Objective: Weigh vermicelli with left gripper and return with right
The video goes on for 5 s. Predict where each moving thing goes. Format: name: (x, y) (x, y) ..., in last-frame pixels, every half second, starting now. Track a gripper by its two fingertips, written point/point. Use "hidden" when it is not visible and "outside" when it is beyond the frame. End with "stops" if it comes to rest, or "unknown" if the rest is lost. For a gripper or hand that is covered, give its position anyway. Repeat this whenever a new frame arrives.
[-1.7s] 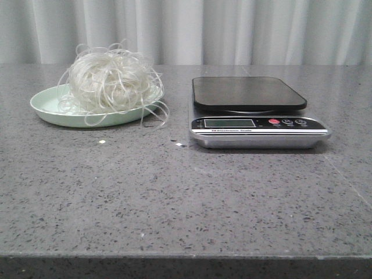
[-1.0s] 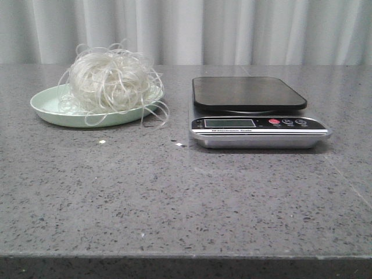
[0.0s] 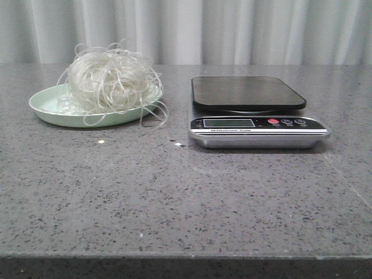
white vermicelli bundle: (113, 82) (113, 82) (113, 82) (113, 82) (114, 82) (114, 80) (116, 33) (180, 1) (247, 38) (254, 58) (253, 64)
left gripper: outside outside outside (104, 38)/(60, 46) (106, 63)/(75, 67) (106, 74)/(87, 76) outside outside (251, 20)/(226, 27) (251, 32)/(223, 39) (246, 34)/(215, 42)

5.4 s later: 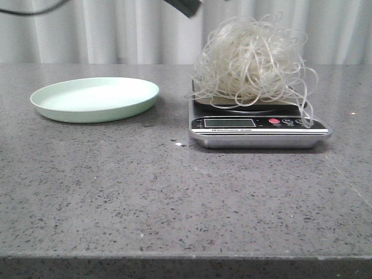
white vermicelli bundle: (252, 64) (252, 64) (252, 64) (252, 64) (252, 64) (252, 64) (252, 64) (252, 64) (246, 66) (240, 66) (220, 56)
right gripper: outside outside outside outside outside outside outside (265, 28)/(300, 50) (244, 51)/(281, 68) (232, 58)/(269, 71) (234, 59)/(269, 69)

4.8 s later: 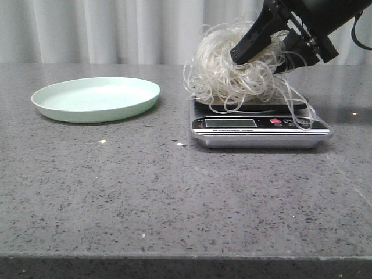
white vermicelli bundle: (239, 66) (192, 42) (145, 19) (106, 8) (101, 48) (109, 59) (116, 69) (121, 76) stops
right gripper: (234, 59)/(269, 69) outside outside outside (95, 34)/(129, 45) (89, 22)/(121, 35) (84, 10)/(113, 24) outside outside outside outside

